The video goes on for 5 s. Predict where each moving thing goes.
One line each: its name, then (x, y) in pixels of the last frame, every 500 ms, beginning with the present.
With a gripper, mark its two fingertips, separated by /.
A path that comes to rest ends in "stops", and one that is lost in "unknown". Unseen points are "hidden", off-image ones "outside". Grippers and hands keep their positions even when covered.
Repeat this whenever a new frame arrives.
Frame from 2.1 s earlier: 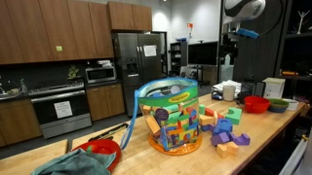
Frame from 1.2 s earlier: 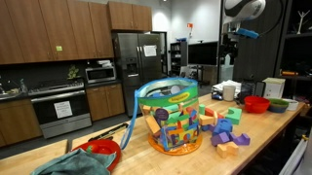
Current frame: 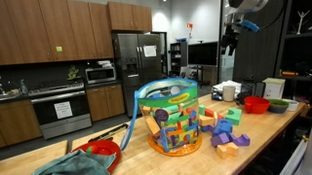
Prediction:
gripper: (230, 56)/(223, 55) (201, 36)/(197, 32) (167, 29)/(164, 23) (161, 29)/(159, 23) (164, 33)/(162, 24) (175, 36)/(175, 24) (187, 50)/(190, 40) (180, 59)/(186, 55) (173, 62)/(180, 61) stops

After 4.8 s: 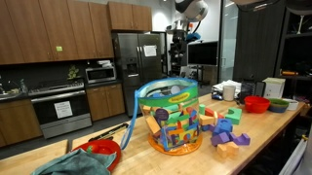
gripper: (172, 63)/(179, 62) (172, 63)/(179, 62) (172, 63)/(179, 62) (172, 63)/(179, 62) (168, 65)/(176, 64) (172, 76)/(182, 72) (173, 76)/(183, 72) (169, 79)/(178, 78) (171, 87)/(181, 88) (165, 89)/(176, 90) (157, 90)/(168, 92)

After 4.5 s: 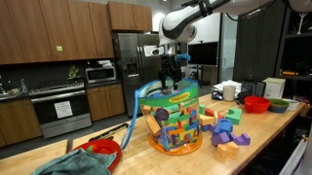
gripper: (164, 89)/(175, 90) (156, 90)/(168, 92) (156, 91)/(167, 94) (156, 92)/(168, 95) (152, 92)/(163, 96) (154, 95)/(166, 98) (158, 98)/(169, 101) (154, 95)/(165, 98) (152, 98)/(164, 101) (155, 101)/(164, 104) (156, 101)/(163, 103)

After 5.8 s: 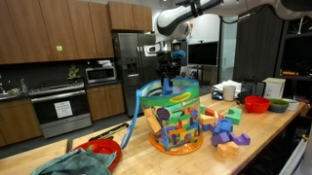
gripper: (164, 86)/(171, 87) (166, 69)/(173, 69) (171, 58)/(178, 58) (172, 56)/(180, 56) (161, 59)/(171, 60) (165, 64)/(176, 64) (169, 68)/(180, 66) (169, 77)/(182, 73) (165, 78)/(178, 76) (161, 81)/(173, 82) (165, 83)/(176, 84)

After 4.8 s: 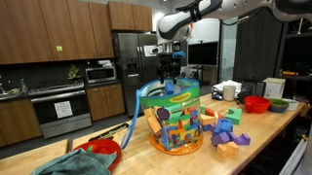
gripper: (163, 83)/(175, 84) (166, 83)/(178, 84) (166, 84)/(176, 86) (165, 84)/(175, 87) (170, 88)/(180, 91) (173, 91)/(179, 93) (175, 90)/(175, 90) (174, 86)/(177, 86) (173, 85)/(179, 86) (170, 84)/(181, 86) (168, 85)/(178, 87)

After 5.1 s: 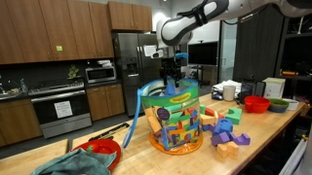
gripper: (167, 85)/(177, 87) (165, 86)/(176, 88) (167, 89)/(178, 91) (170, 93)/(176, 94) (173, 94)/(173, 94) (172, 91)/(172, 91) (169, 87)/(174, 88) (166, 88)/(175, 89) (160, 90)/(170, 92) (159, 94)/(169, 95) (157, 98)/(169, 99)

